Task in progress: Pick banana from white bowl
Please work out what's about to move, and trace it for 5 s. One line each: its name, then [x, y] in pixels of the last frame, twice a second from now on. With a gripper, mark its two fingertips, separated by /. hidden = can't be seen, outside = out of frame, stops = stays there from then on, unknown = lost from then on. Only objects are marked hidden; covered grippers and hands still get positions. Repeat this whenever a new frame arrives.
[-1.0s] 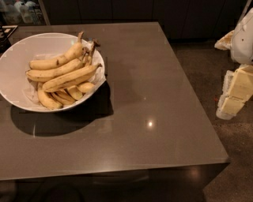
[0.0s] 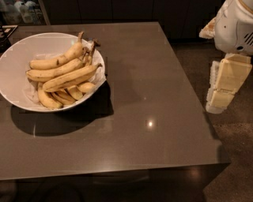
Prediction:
robot gripper: [213, 110]/[200, 36] [206, 111]/[186, 31] [185, 106]/[167, 27] [157, 100]/[142, 25] [137, 95]/[126, 22] [113, 87]/[104, 19] [93, 80]/[85, 18] [83, 84]/[77, 26] [77, 89]/[73, 35] [77, 92]/[73, 40] [77, 94]/[73, 43]

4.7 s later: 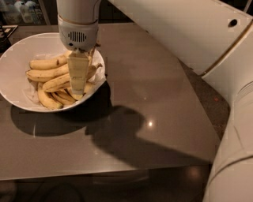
yellow banana: [71, 78] [71, 78] [71, 78] [71, 78] [71, 79] [71, 79] [73, 78] [75, 75] [77, 72] [91, 76] [112, 83]
robot gripper: [77, 93]/[74, 41] [77, 94]/[73, 44] [77, 95]/[72, 47] [79, 94]/[75, 55] [80, 86]/[77, 67] [80, 86]/[78, 69] [81, 84]/[79, 67] [82, 82]/[80, 64] [87, 80]/[83, 62] [100, 85]/[96, 66] [119, 95]/[117, 73]

